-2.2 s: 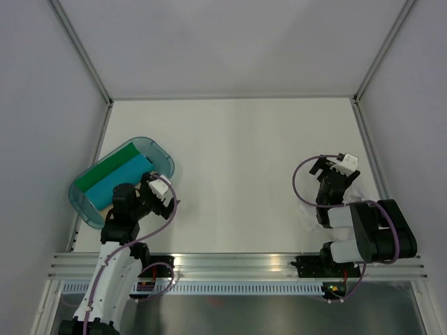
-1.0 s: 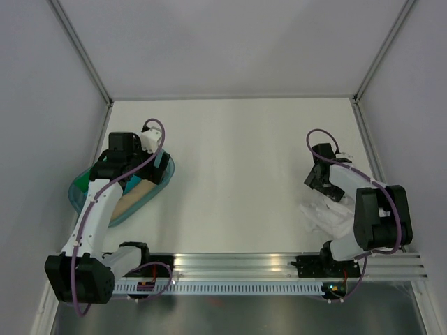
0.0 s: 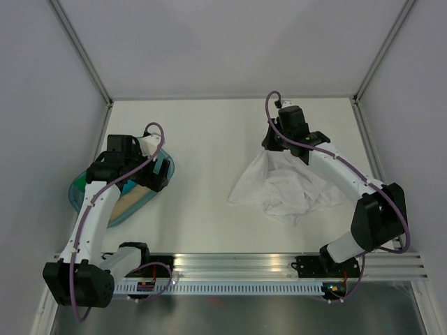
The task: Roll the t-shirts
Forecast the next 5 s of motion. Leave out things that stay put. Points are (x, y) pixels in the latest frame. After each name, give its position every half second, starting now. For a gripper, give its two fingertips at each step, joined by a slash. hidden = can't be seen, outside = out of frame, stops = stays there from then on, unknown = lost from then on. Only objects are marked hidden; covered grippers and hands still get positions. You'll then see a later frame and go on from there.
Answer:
white t-shirt: (292, 183) (222, 141) (236, 169) (243, 171) (244, 166) (255, 154) (277, 171) (261, 179) (258, 178) (258, 178) (256, 174)
robot's left gripper: (147, 172)/(167, 182) (146, 168)/(166, 179) (181, 168)/(194, 184) (204, 189)/(211, 208) (213, 193)/(213, 193) (198, 146)/(198, 146) (191, 146)/(191, 146) (197, 115)/(210, 128) (184, 150)/(194, 166) (183, 186)/(187, 203) (189, 191)/(189, 191)
robot's right gripper: (262, 143)/(262, 143) (238, 81)/(238, 81) (300, 161)/(300, 161) (298, 161)/(298, 161) (301, 160)/(301, 160) (350, 98)/(350, 98) (360, 116)/(360, 116) (312, 118)/(324, 125) (313, 171)/(327, 179) (310, 197)/(323, 205) (312, 194)/(312, 194)

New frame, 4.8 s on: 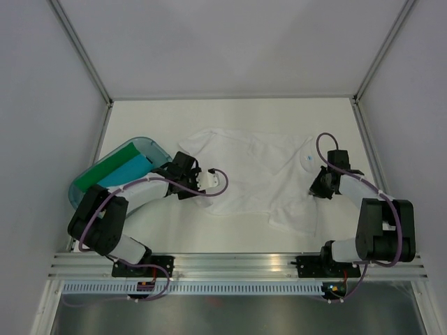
white t-shirt: (258, 178) (253, 168) (277, 162) (258, 128) (264, 109) (262, 135) (260, 144) (260, 144) (260, 143) (259, 139) (258, 138)
robot's left gripper: (188, 182)/(190, 193) (187, 186)/(187, 186) (173, 137)/(173, 137) (170, 92)/(170, 92) (161, 74)/(161, 74) (179, 162)/(179, 162) (183, 168)/(183, 168) (184, 173)/(184, 173) (183, 172)/(183, 172) (184, 158)/(184, 158) (184, 156)/(184, 156)
robot's right gripper: (311, 194)/(311, 194) (321, 166)/(321, 166) (356, 118)/(356, 118) (325, 65)/(325, 65) (361, 62)/(361, 62) (323, 161)/(323, 161) (318, 157)/(327, 166) (308, 191)/(319, 199) (312, 191)/(312, 191) (316, 143)/(316, 143) (311, 139)/(311, 139)

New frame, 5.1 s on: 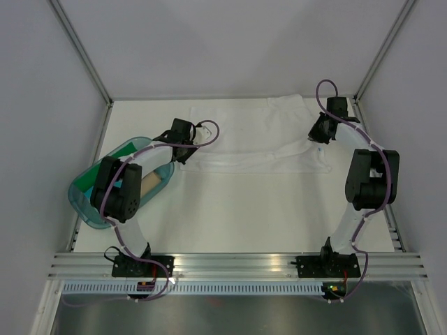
white t-shirt: (258, 137) (258, 137) (258, 137) (259, 139) (261, 140) (265, 157) (264, 166) stops
robot's left gripper: (183, 156)/(183, 156) (183, 154)/(185, 155) (180, 143)/(188, 151) (190, 162)/(194, 173) (193, 167)/(193, 167) (195, 190)/(195, 190) (187, 192)/(191, 202) (186, 186)/(192, 193) (183, 190)/(189, 197) stops
robot's right gripper: (311, 138)/(311, 138) (306, 138)/(309, 140) (322, 132)/(329, 139) (321, 168)/(329, 175) (326, 171)/(326, 171) (342, 185)/(343, 186) (336, 172)/(342, 179) (295, 188)/(295, 188) (291, 183)/(291, 183) (288, 166)/(288, 166) (294, 157)/(295, 157)

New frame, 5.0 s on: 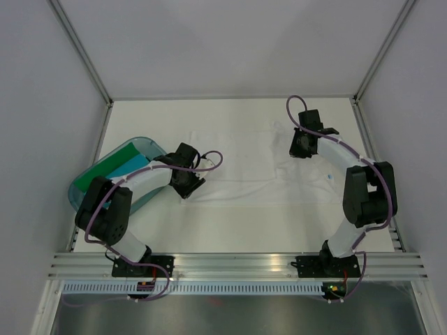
white t-shirt: (264, 166) (264, 166) (264, 166) (262, 172) (261, 180) (261, 181) (261, 181) (261, 181) (261, 181) (261, 182) (261, 187)
robot's left gripper: (183, 189)/(189, 196) (184, 188)/(189, 196) (186, 201)/(188, 203) (187, 207)/(187, 207) (182, 217)/(184, 224) (194, 134)/(202, 142) (189, 140)/(199, 145) (190, 145)/(197, 148) (195, 154)/(195, 154) (193, 155)/(193, 155) (189, 168)/(189, 168)
robot's right gripper: (293, 155)/(293, 155) (324, 188)/(334, 198) (330, 201)/(330, 201) (335, 200)/(335, 200) (332, 198)/(336, 203) (343, 135)/(355, 149) (299, 119)/(309, 123) (295, 125)/(298, 126) (297, 131)/(297, 131) (309, 130)/(309, 130) (318, 163)/(318, 163)

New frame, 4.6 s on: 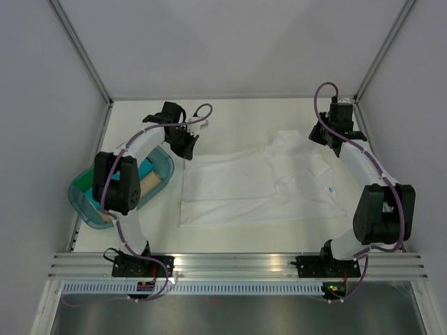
white t-shirt: (261, 183) (261, 187) (260, 192) stops
robot's left gripper: (192, 158)/(192, 158) (188, 169)/(188, 169) (187, 173)/(187, 173) (188, 179)/(188, 179) (189, 179)/(189, 179) (189, 179)/(189, 179) (189, 180)/(189, 180) (189, 180)/(189, 180) (188, 184)/(188, 184) (187, 187)/(188, 188) (199, 169)/(203, 183)
robot's right gripper: (311, 135)/(311, 135) (320, 166)/(320, 166) (324, 177)/(324, 177) (325, 179)/(336, 186) (281, 168)/(294, 171) (289, 176)/(289, 176) (282, 175)/(289, 176) (287, 179)/(287, 179) (286, 191)/(286, 191) (283, 198)/(292, 200) (317, 185)/(320, 187)

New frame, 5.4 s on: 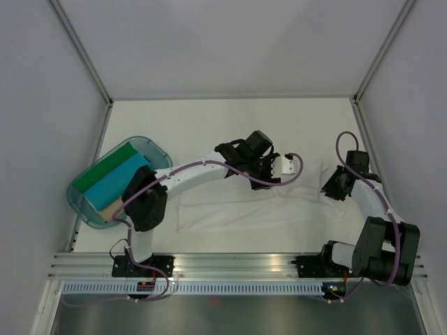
robot's left gripper: (269, 175)/(270, 188) (287, 183)/(287, 192) (288, 190)/(288, 198) (283, 198)/(283, 198) (280, 204)/(280, 204) (279, 206)/(279, 206) (270, 213)/(270, 215) (274, 204)/(274, 207) (280, 192)/(280, 194) (270, 197)/(270, 199) (275, 195)/(276, 198)
robot's right gripper: (322, 191)/(325, 193) (318, 193)/(321, 196) (316, 196)/(316, 196) (316, 199)/(316, 199) (322, 183)/(325, 186) (314, 188)/(314, 188) (317, 186)/(317, 186) (316, 177)/(316, 177) (303, 211)/(303, 211) (309, 213)/(309, 213) (315, 192)/(315, 192)

